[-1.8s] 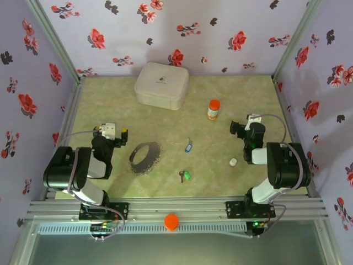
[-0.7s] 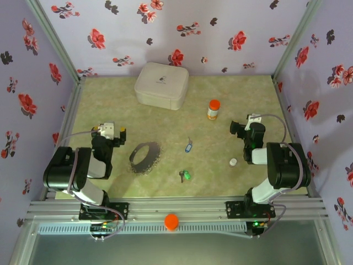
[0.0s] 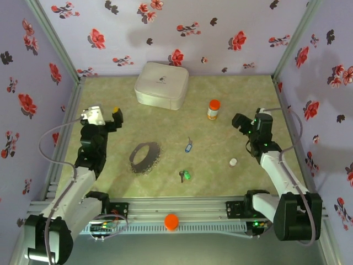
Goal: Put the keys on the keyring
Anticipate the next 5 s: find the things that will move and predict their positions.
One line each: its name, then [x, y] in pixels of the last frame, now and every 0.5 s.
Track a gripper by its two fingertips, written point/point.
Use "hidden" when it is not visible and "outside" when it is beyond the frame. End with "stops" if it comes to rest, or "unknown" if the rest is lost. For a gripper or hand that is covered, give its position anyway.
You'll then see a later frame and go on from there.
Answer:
metal plate with keyrings: [145, 157] [145, 157] [145, 157] [145, 157] [145, 158] [145, 158] [144, 158] [150, 155] [156, 148] stops
robot's left gripper: [93, 110]/[115, 107] [114, 140]/[132, 134] [118, 154]/[134, 146] [121, 155]/[137, 147] [121, 155]/[137, 146] [121, 156]/[137, 148] [122, 157]/[137, 148] [123, 155]/[138, 147] [134, 156]/[147, 150] [133, 147]/[145, 145] [139, 156]/[149, 156]
robot's right gripper: [238, 117]/[253, 125] [188, 136]/[201, 137] [159, 147]/[167, 146] [158, 152]/[163, 151] [157, 153]/[162, 153] [155, 154]/[160, 153] [155, 155]/[159, 154] [162, 152]/[162, 152] [168, 138]/[170, 138] [170, 135]/[176, 134] [175, 138]/[180, 137]

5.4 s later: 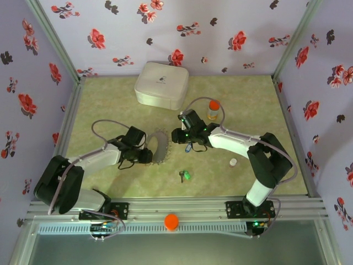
metal plate with keyrings: [157, 147] [156, 146] [155, 141] [151, 130] [158, 127] [157, 136] [156, 146] [155, 152] [155, 155] stops
robot's left gripper: [145, 158]/[150, 158] [148, 160]/[149, 160] [150, 144]/[150, 145] [151, 129]/[151, 129] [151, 119]/[151, 119] [145, 133]/[145, 133] [150, 131]/[151, 131] [154, 141]/[154, 141] [155, 145]/[155, 145] stops
robot's right gripper: [174, 137]/[179, 136] [174, 137]/[179, 137] [176, 137]/[181, 137] [182, 128]/[187, 128] [184, 129]/[189, 127] [172, 139]/[177, 135] [153, 152]/[157, 145] [159, 147]/[162, 142] [159, 148]/[161, 142] [162, 152]/[164, 147] [158, 147]/[160, 144]

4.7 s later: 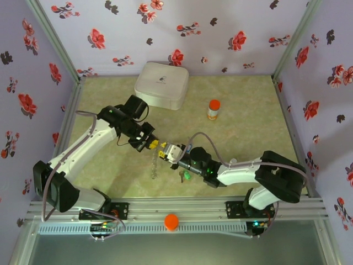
metal plate with keyrings: [155, 158] [156, 154] [156, 151] [158, 153] [163, 152] [162, 156] [161, 160] [160, 163] [156, 157] [161, 144] [157, 141]
robot's left gripper: [156, 144]/[156, 144] [156, 145]/[156, 144] [154, 144]/[159, 136] [133, 112]/[144, 112] [148, 135]/[151, 143] [157, 146]/[158, 153] [158, 149]/[159, 154] [158, 154]/[158, 154] [155, 148]/[155, 148] [156, 129]/[156, 129] [157, 136]/[158, 136]
robot's right gripper: [159, 150]/[161, 146] [156, 146]/[158, 143] [157, 144]/[157, 144] [160, 144]/[160, 143] [163, 146]/[164, 145] [161, 149]/[162, 149] [161, 151]/[161, 151] [160, 155]/[160, 154] [169, 152]/[170, 147] [149, 167]/[152, 158] [158, 141]/[163, 135]

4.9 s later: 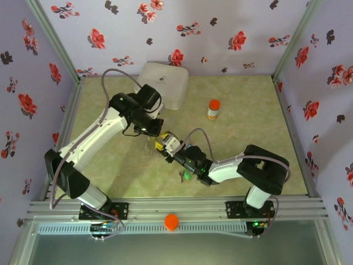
metal plate with keyrings: [157, 141] [158, 139] [158, 144] [159, 150] [162, 147] [160, 148] [160, 147] [161, 146] [164, 146] [165, 149] [168, 152]
robot's left gripper: [157, 133]/[158, 133] [158, 142]/[159, 142] [157, 143]/[158, 143] [157, 141]/[157, 141] [157, 141]/[157, 141] [157, 142]/[158, 142] [158, 143]/[158, 142] [158, 142]/[158, 142] [142, 121]/[152, 115] [145, 121]/[152, 129] [157, 132]/[160, 140]
robot's right gripper: [157, 143]/[162, 137] [158, 142]/[162, 137] [160, 146]/[163, 141] [158, 145]/[160, 142] [157, 144]/[160, 141] [159, 146]/[162, 141] [159, 146]/[161, 142] [159, 144]/[159, 143] [164, 143]/[164, 143] [166, 139]/[167, 139] [173, 148]/[173, 148]

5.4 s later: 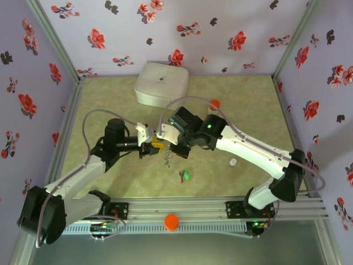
robot's left gripper: [164, 139]/[165, 145] [165, 140]/[166, 146] [166, 144]/[167, 149] [166, 147]/[166, 148] [168, 143]/[168, 143] [170, 143]/[170, 144] [170, 141]/[170, 146] [169, 143]/[169, 148] [168, 147]/[168, 149] [168, 147]/[168, 147] [167, 142]/[168, 142]
robot's right gripper: [172, 147]/[172, 147] [171, 146]/[171, 146] [170, 146]/[170, 146] [168, 148]/[168, 147] [178, 147]/[180, 140] [171, 145]/[173, 141] [171, 144]/[171, 144] [170, 146]/[170, 145] [169, 149]/[169, 148] [175, 148]/[177, 139] [178, 141]/[182, 135]

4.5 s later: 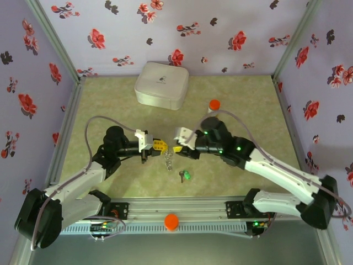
metal plate with keyrings: [168, 153] [166, 148] [164, 144] [164, 143] [163, 140] stops
key with green tag: [185, 176] [185, 176] [185, 176] [185, 176] [185, 176] [185, 175] [185, 175] [184, 175] [184, 174] [186, 159] [185, 143]
robot's left gripper: [168, 147]/[168, 147] [168, 142]/[168, 142] [164, 138]/[165, 138] [164, 137]/[164, 137] [164, 135]/[164, 135] stops
robot's right gripper: [174, 148]/[176, 140] [178, 141]/[182, 135] [197, 153]/[203, 153] [189, 166]/[196, 171] [183, 168]/[189, 174] [182, 168]/[187, 174] [184, 167]/[188, 171] [184, 167]/[187, 169] [185, 167]/[186, 168] [188, 156]/[189, 157] [189, 134]/[189, 134]

